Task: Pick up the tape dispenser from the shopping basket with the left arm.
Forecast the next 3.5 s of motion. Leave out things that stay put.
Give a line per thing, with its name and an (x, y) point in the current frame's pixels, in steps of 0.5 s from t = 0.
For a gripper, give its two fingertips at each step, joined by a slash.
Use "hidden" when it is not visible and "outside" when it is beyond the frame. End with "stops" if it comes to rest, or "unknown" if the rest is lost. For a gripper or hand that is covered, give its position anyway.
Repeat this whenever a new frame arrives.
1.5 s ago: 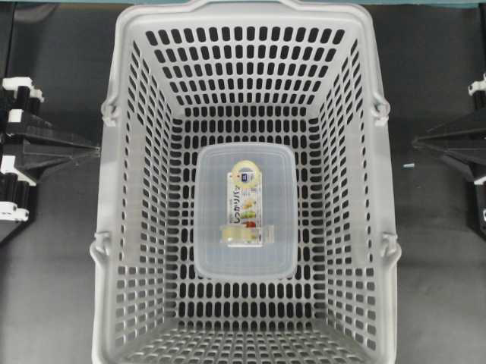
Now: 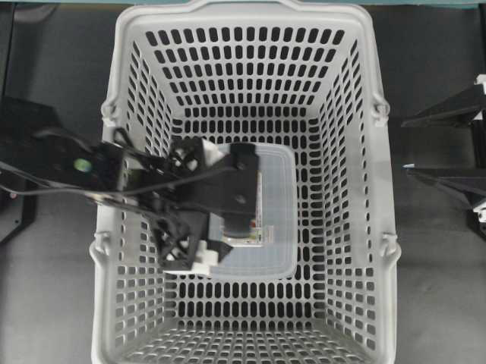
clear tape dispenser: (247, 234) (247, 234) (247, 220) (247, 210) stops
left gripper: (226, 168)/(229, 246) (234, 184)/(235, 247) (237, 194)/(236, 231) (237, 197)/(236, 220) stops

